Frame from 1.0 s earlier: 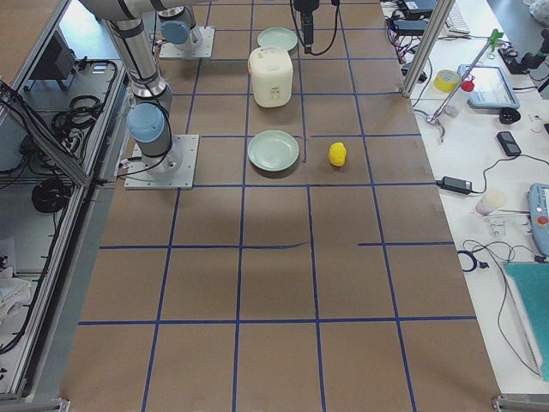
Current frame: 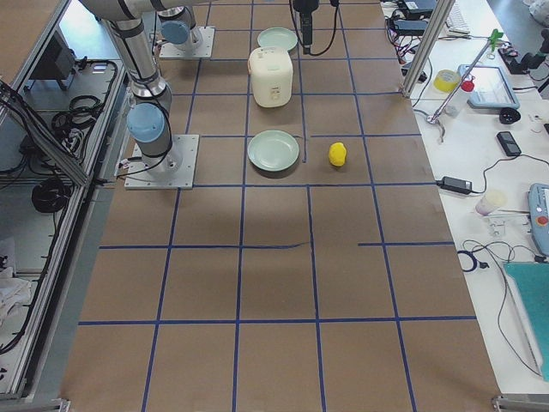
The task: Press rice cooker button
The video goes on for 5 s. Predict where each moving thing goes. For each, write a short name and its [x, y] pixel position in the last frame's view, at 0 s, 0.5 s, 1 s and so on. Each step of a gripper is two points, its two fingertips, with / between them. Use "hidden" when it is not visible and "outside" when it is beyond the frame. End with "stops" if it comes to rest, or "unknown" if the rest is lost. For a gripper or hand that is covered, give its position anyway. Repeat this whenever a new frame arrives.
cream rice cooker lid: [270, 59] [270, 59] [270, 59] [270, 59] [270, 59] [270, 59] [270, 59] [270, 54] [266, 32] stops
black gripper: [306, 54]/[306, 52] [296, 55]/[296, 54] [286, 57]/[286, 55] [278, 61]/[278, 60] [274, 67]/[274, 65] [274, 68]/[274, 67] [275, 68]/[275, 67] [280, 61]/[280, 59] [295, 56]/[295, 54] [306, 58]/[306, 56] [312, 59]/[312, 58]

